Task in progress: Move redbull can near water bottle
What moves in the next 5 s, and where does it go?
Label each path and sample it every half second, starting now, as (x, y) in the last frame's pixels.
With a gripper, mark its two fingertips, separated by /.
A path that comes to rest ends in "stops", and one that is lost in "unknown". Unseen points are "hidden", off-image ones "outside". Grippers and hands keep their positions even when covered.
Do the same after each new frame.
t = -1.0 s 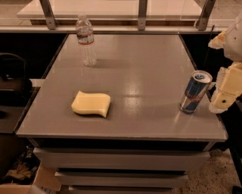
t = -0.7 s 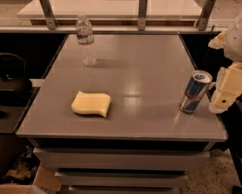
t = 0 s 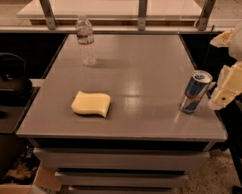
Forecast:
blue and silver Red Bull can: (195, 92) (195, 92) (195, 92) (195, 92) (195, 92) (195, 92) (195, 92) (195, 86) (198, 79) (191, 73) (173, 56)
robot gripper: (211, 106)/(211, 43) (212, 108)/(218, 49) (211, 110)/(221, 55) (209, 110)/(219, 60) (203, 108)/(211, 62) (197, 106)/(202, 65) (189, 97)/(192, 73) (189, 89)/(194, 72) (191, 82)/(197, 64) (184, 76)/(190, 58) (166, 59)/(173, 41)

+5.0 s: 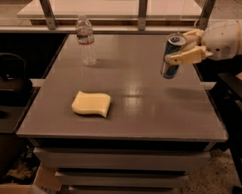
blue and silver Red Bull can: (173, 56) (152, 48) (135, 44) (122, 43) (114, 44) (107, 45) (103, 47) (102, 48) (101, 47) (100, 48) (101, 49)
robot gripper: (166, 59)/(173, 41) (145, 50)/(153, 33) (128, 45)/(136, 30) (115, 44)/(123, 30) (108, 44)/(115, 30) (100, 44)/(107, 31) (96, 46)/(104, 33) (94, 47)/(102, 34) (93, 46)/(101, 33) (94, 49)/(104, 31) (96, 56)/(111, 26)

